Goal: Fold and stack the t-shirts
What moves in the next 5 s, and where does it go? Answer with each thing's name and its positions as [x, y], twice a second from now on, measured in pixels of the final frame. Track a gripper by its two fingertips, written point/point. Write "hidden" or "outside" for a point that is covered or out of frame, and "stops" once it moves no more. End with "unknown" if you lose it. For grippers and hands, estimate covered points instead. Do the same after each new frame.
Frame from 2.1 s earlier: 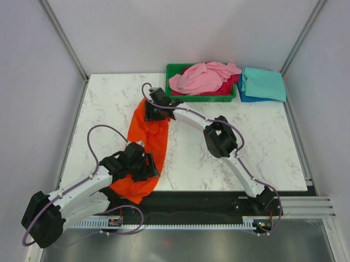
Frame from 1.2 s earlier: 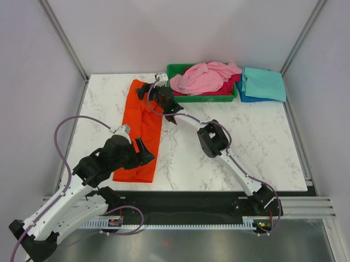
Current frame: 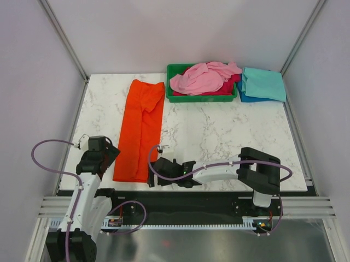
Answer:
orange t-shirt: [140, 133] [141, 133] [146, 134] [155, 137] [155, 137] [155, 137] [155, 135] [152, 129] [151, 124] [151, 121] [151, 119]
robot's left gripper: [107, 162]/[116, 151] [107, 159]/[116, 147] [123, 157]/[133, 149] [143, 177]/[152, 173] [145, 189]/[154, 185] [151, 186]/[151, 186] [153, 179]/[153, 179] [146, 163]/[146, 163] [136, 145]/[136, 145] [136, 135]/[136, 135] [138, 133]/[138, 133]
robot's right gripper: [148, 181]/[164, 178] [146, 179]/[152, 179] [178, 175]/[178, 175] [188, 175]/[188, 175] [186, 175]/[186, 175] [185, 175]/[185, 175] [188, 174]/[188, 174] [178, 148]/[178, 148] [171, 124]/[171, 124] [170, 118]/[170, 118] [171, 118]/[171, 118]

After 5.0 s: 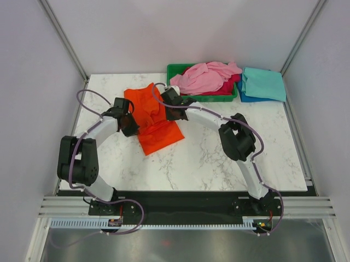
orange t-shirt: [151, 119] [151, 118] [151, 118] [151, 118] [151, 118] [151, 118] [150, 120] [162, 133] [171, 143] stops
robot's left gripper: [138, 133]/[138, 133] [130, 112]/[138, 106] [134, 139]/[144, 134] [135, 149]/[144, 145] [139, 156]/[146, 151] [145, 152]/[148, 150] [150, 154]/[150, 154] [155, 159]/[155, 159] [159, 171]/[159, 171] [158, 156]/[158, 156] [151, 143]/[151, 143]
robot's right gripper: [171, 117]/[171, 117] [164, 94]/[177, 94] [176, 126]/[187, 125] [178, 135]/[186, 135] [180, 136]/[184, 136] [180, 136]/[183, 136] [182, 137]/[182, 137] [195, 152]/[195, 152] [205, 163]/[205, 163] [204, 151]/[204, 151] [199, 136]/[199, 136]

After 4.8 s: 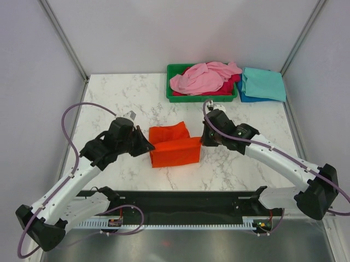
orange t-shirt: [173, 146] [172, 144] [171, 142] [168, 136] [164, 133] [164, 133] [164, 133] [166, 133] [165, 134] [164, 134] [160, 134]
robot's left gripper: [154, 147]/[154, 147] [150, 142]/[150, 142] [147, 137]/[147, 137] [146, 126]/[146, 126] [141, 127]/[143, 124] [142, 111]/[153, 105] [156, 148]/[165, 145] [151, 151]/[160, 147] [151, 114]/[160, 110] [146, 124]/[152, 120] [149, 118]/[157, 115]
robot's right gripper: [202, 141]/[202, 141] [196, 133]/[196, 133] [191, 126]/[191, 126] [179, 117]/[185, 117] [177, 111]/[191, 111] [174, 125]/[179, 125] [178, 139]/[182, 140] [179, 138]/[183, 138] [169, 108]/[176, 108] [168, 112]/[175, 113] [175, 120]/[184, 120]

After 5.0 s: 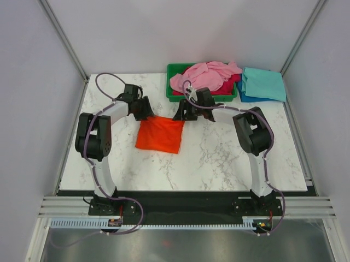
orange t-shirt: [160, 134] [160, 135] [160, 135] [160, 134] [158, 135] [191, 123] [221, 112] [239, 94] [244, 80] [244, 71] [249, 70]
robot's left gripper: [147, 119]/[155, 116] [145, 108]/[161, 105] [128, 119]/[147, 118] [127, 123]/[145, 123] [127, 124]/[145, 123] [127, 139]/[146, 140] [131, 143]/[149, 144] stops
robot's right gripper: [174, 119]/[182, 119] [185, 114]/[197, 113] [178, 126]/[186, 127] [177, 122]/[182, 123] [178, 127]/[178, 127] [203, 110]/[203, 110] [235, 99]/[235, 99] [250, 76]/[250, 76] [256, 63]/[256, 63] [257, 54]/[257, 54] [264, 55]/[264, 55]

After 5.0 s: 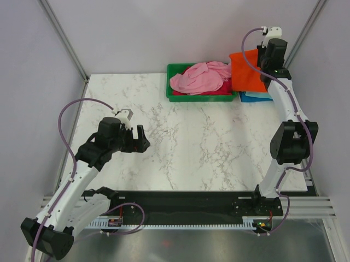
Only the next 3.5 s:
orange t-shirt: [249, 70] [254, 73] [257, 73] [259, 73] [260, 76] [262, 77] stops
robot's right gripper: [265, 55]/[265, 55] [270, 57]/[270, 57] [277, 52]/[277, 52] [272, 58]/[272, 58] [272, 64]/[287, 64] [284, 56]/[301, 61] [219, 85]/[236, 90] [216, 127]/[233, 130]

